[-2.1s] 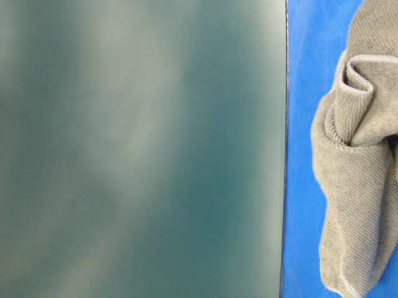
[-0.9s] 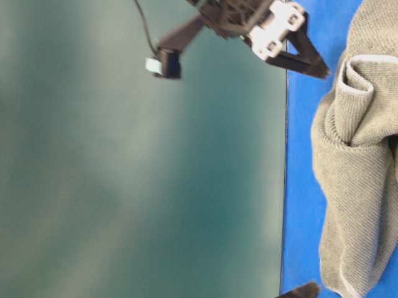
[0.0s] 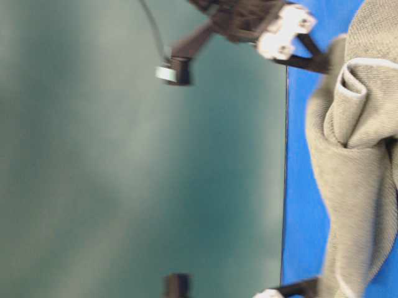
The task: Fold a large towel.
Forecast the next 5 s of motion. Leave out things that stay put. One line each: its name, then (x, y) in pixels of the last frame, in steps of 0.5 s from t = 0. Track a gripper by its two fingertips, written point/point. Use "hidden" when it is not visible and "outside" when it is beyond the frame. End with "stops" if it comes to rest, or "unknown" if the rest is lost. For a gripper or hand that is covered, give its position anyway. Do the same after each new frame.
large beige towel: (361, 145) (293, 156) (196, 162) (155, 151) (158, 149) (196, 149) (208, 149) (251, 147) (281, 147) (321, 148) (353, 149)
left gripper: (326, 286)/(323, 281) (124, 289)/(121, 286) outside outside outside outside outside (90, 290)/(86, 286) (144, 275)/(140, 271) outside outside
right gripper: (327, 71)/(330, 66) (170, 41)/(173, 35) (58, 4)/(63, 1) outside outside outside outside outside outside outside outside

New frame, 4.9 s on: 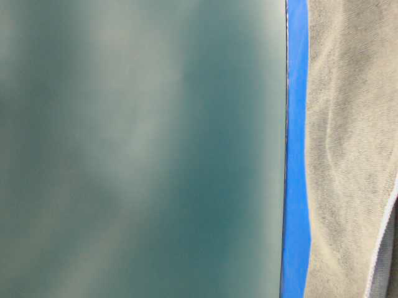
large beige towel: (353, 149) (353, 148) (353, 148) (353, 148) (352, 148) (343, 148) (302, 152) (262, 156) (182, 74) (226, 18) (248, 19)
left gripper: outside outside outside (328, 279)/(324, 273) (325, 281)/(322, 275) (307, 284)/(304, 279) (227, 287)/(223, 283) (147, 290)/(142, 288) outside outside outside
right gripper: outside outside outside outside outside outside outside (154, 18)/(158, 14) outside (126, 39)/(129, 35) (181, 65)/(185, 62)

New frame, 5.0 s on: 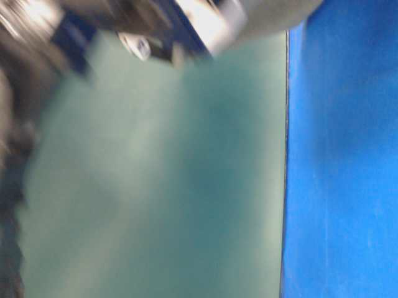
large beige towel: (249, 19) (341, 82) (341, 103) (348, 117) (348, 117) (348, 117) (348, 117) (348, 117) (341, 117) (322, 118) (328, 116)
left gripper: outside (397, 118)/(391, 109) (397, 196)/(393, 185) (354, 265)/(326, 251) (203, 252)/(174, 238) (186, 225)/(178, 210) (245, 209)/(247, 193) (284, 193)/(283, 185) (285, 182)/(283, 179) (243, 187)/(241, 183) (275, 211)/(272, 206)
right gripper: (182, 65)/(185, 62) (228, 141)/(231, 137) (223, 153)/(227, 149) (202, 138)/(209, 135) (171, 77)/(177, 74) (195, 38)/(201, 34) (258, 48)/(263, 44) (286, 59)/(289, 56) (287, 63)/(289, 60) (247, 59)/(249, 55) (238, 45)/(241, 42)

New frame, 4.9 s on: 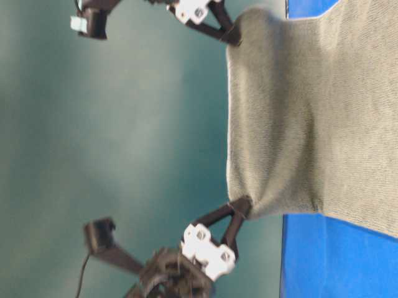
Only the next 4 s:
large beige towel: (320, 116) (356, 115) (369, 117) stops
left gripper: (251, 202)/(248, 198) (354, 239)/(348, 233) (392, 260)/(391, 254) (397, 262)/(397, 253) (397, 261)/(397, 250) outside outside outside outside

